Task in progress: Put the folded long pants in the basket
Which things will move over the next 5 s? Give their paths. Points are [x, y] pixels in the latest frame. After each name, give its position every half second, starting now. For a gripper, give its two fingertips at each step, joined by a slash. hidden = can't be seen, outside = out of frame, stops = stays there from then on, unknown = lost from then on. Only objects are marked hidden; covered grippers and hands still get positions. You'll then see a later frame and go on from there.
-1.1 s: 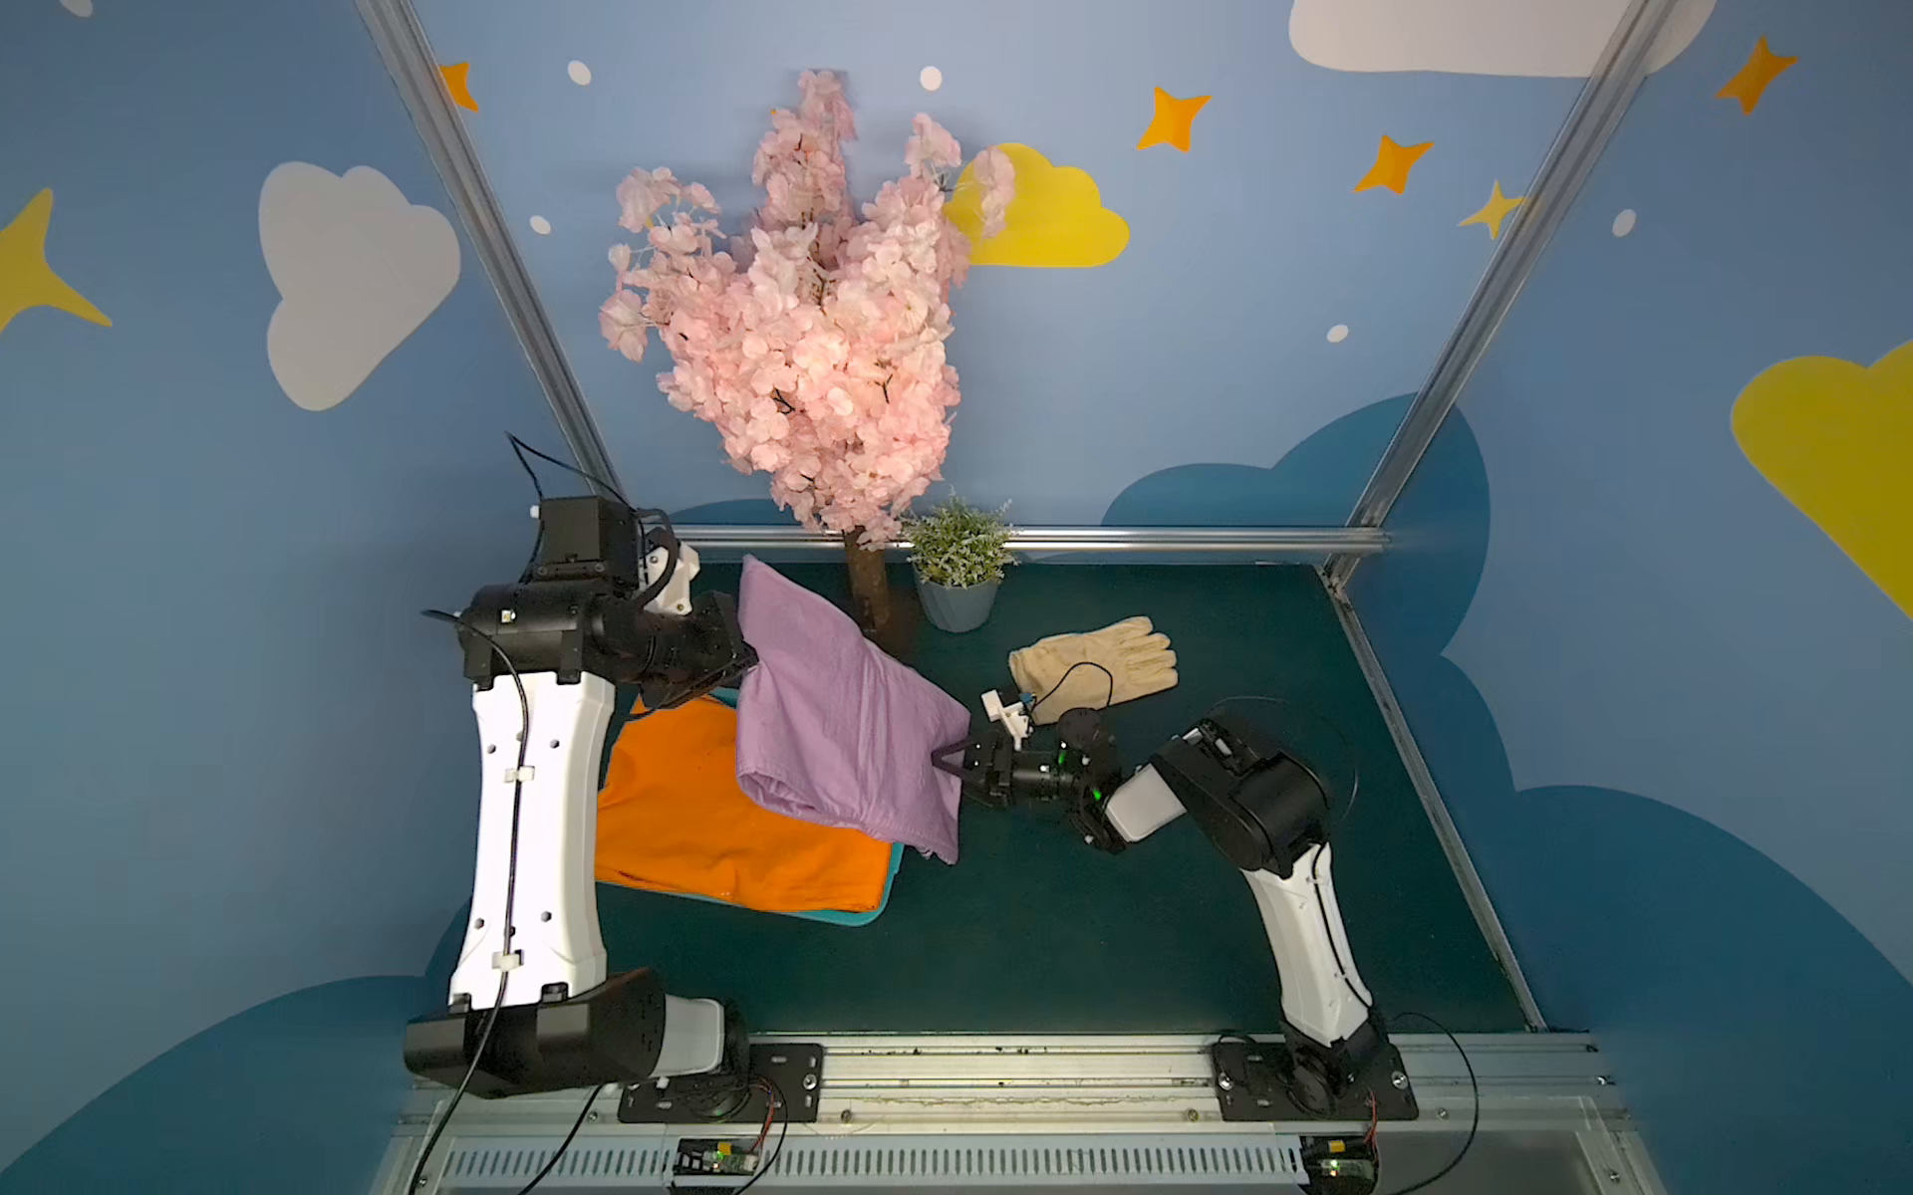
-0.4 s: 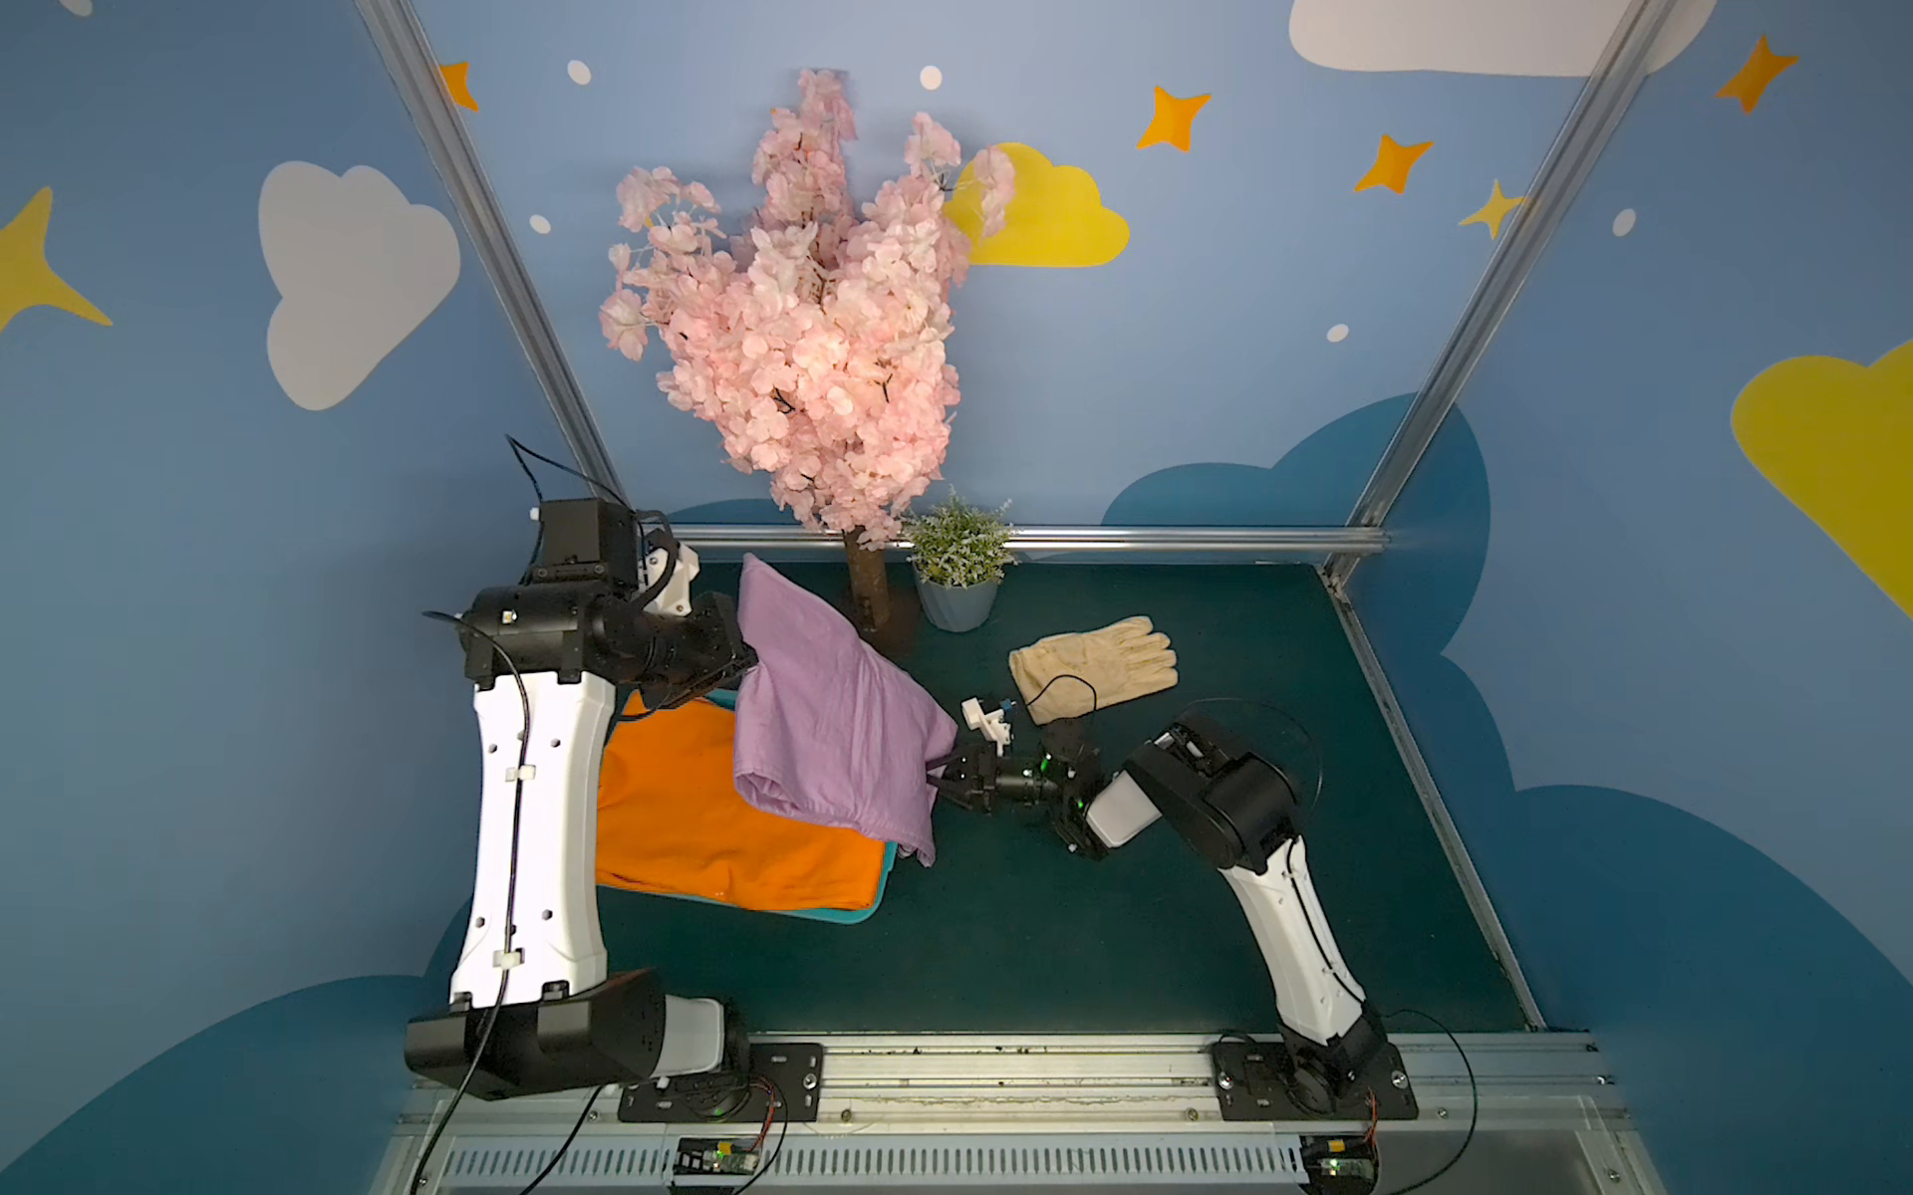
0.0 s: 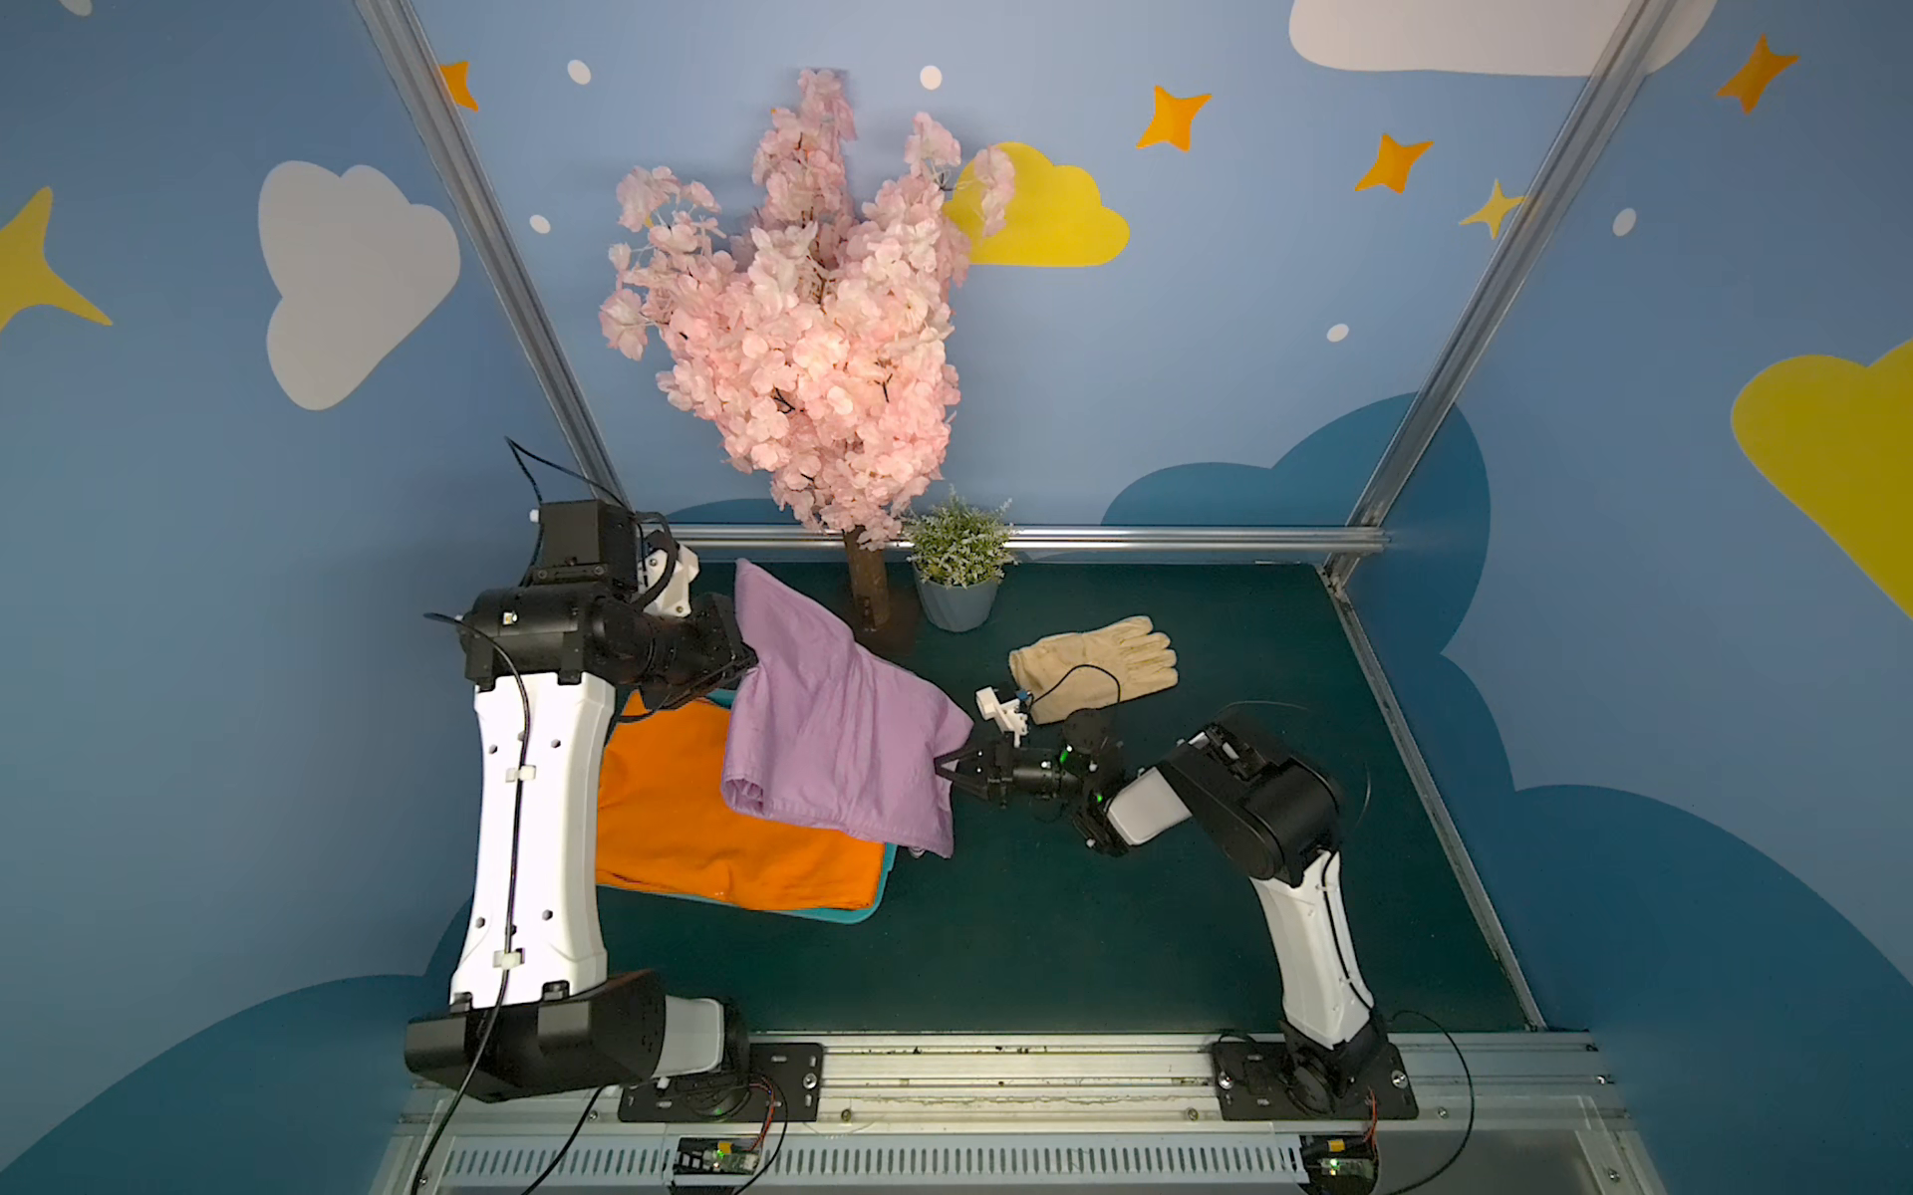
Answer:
folded purple pants: [837, 723] [837, 719] [826, 722] [810, 730] [800, 730] [773, 737] [726, 771] [707, 803] [776, 807] [872, 779] [930, 717]
teal basket: [747, 804] [745, 804] [743, 804] [738, 804] [735, 804] [734, 804] [732, 804] [732, 804] [781, 806] [867, 805] [942, 795]
folded orange cloth: [744, 804] [740, 804] [738, 804] [733, 804] [729, 804] [728, 804] [726, 805] [728, 807] [780, 809] [867, 808] [942, 798]
robot's left gripper: [750, 658]/[751, 658] [739, 641]/[739, 641] [718, 651]/[718, 651] [715, 660]/[715, 660] [715, 663]/[716, 663] [690, 667]/[691, 666] [610, 680]/[610, 680] [615, 704]/[615, 704] [673, 718]/[673, 718] [775, 755]/[775, 755] [816, 669]/[816, 669]
robot's right gripper: [931, 767]/[931, 767] [960, 747]/[960, 747] [927, 797]/[934, 817] [895, 799]/[899, 821] [896, 794]/[896, 798] [897, 773]/[898, 776] [799, 792]/[802, 794] [794, 849]/[798, 851] [847, 848]/[851, 848] [1012, 819]/[1016, 820] [1037, 736]/[1040, 737]

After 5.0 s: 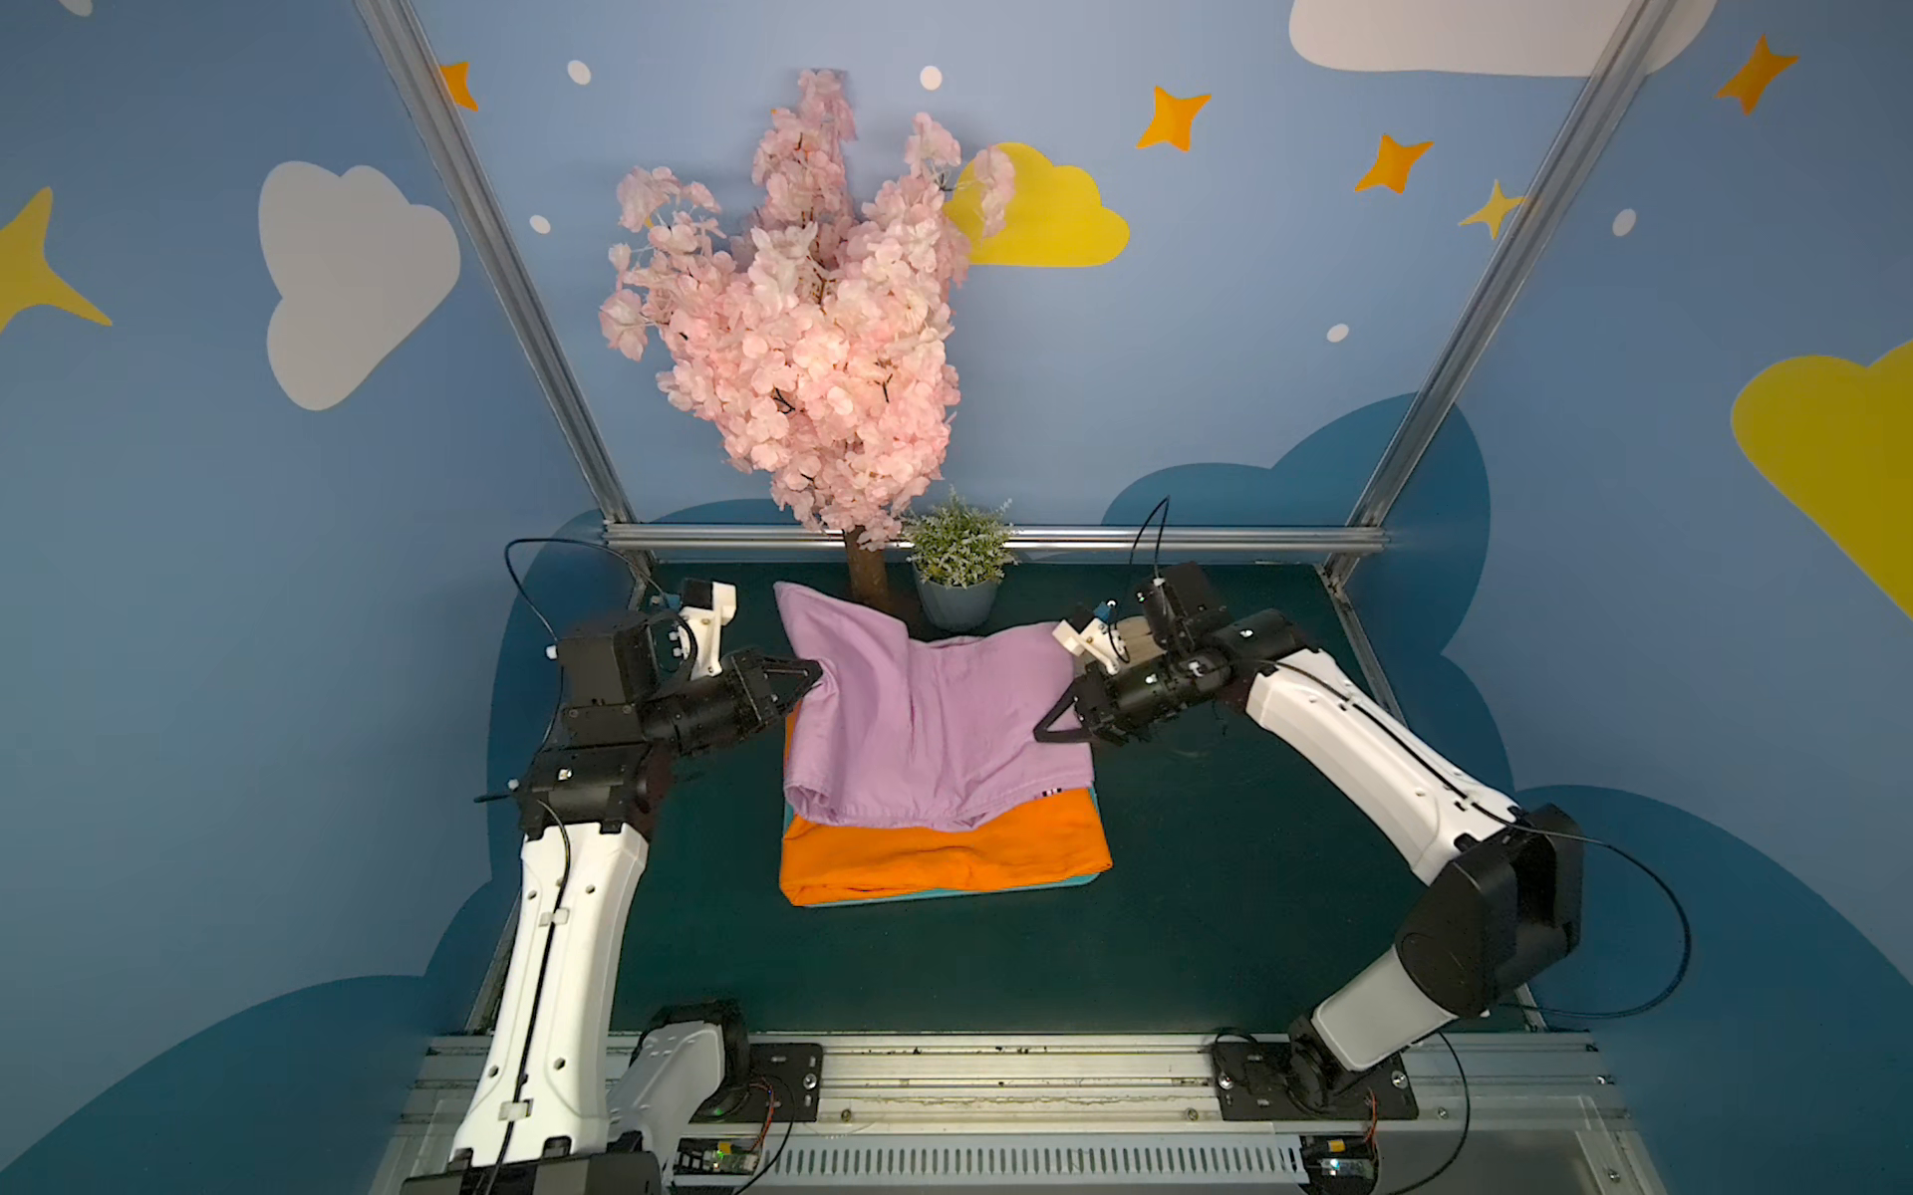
folded purple pants: [930, 717] [948, 758] [943, 783] [939, 795] [939, 795] [939, 795] [939, 795] [939, 795] [939, 795] [940, 795] [954, 793]
robot's left gripper: [816, 669]/[816, 669] [806, 777]/[807, 776] [778, 754]/[778, 754] [783, 805]/[783, 805] [779, 802]/[779, 802] [752, 808]/[775, 785] [788, 756]/[788, 756] [831, 845]/[831, 845] [754, 793]/[787, 765] [692, 752]/[734, 728] [717, 750]/[762, 738]
robot's right gripper: [1037, 736]/[1040, 737] [1072, 785]/[1075, 788] [1061, 753]/[1064, 755] [1068, 794]/[1071, 796] [1067, 801]/[1070, 803] [1068, 784]/[1094, 801] [1100, 709]/[1109, 715] [1043, 721]/[1045, 724] [1134, 648]/[1165, 658] [1239, 762]/[1305, 783] [1262, 752]/[1325, 773]

